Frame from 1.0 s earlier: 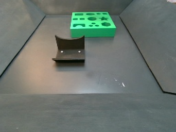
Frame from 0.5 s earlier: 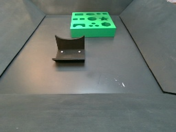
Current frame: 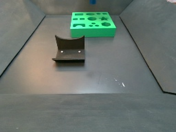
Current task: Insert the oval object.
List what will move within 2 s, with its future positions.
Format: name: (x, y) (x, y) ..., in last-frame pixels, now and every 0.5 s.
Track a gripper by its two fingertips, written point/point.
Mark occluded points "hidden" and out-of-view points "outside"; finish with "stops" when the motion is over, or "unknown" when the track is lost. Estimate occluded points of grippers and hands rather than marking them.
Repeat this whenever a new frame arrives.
blue oval peg: (93, 1) (93, 2) (92, 4) (91, 6) (90, 7)
robot gripper: outside outside (93, 1)/(92, 0) (92, 2)/(91, 1) (90, 2)/(91, 1)

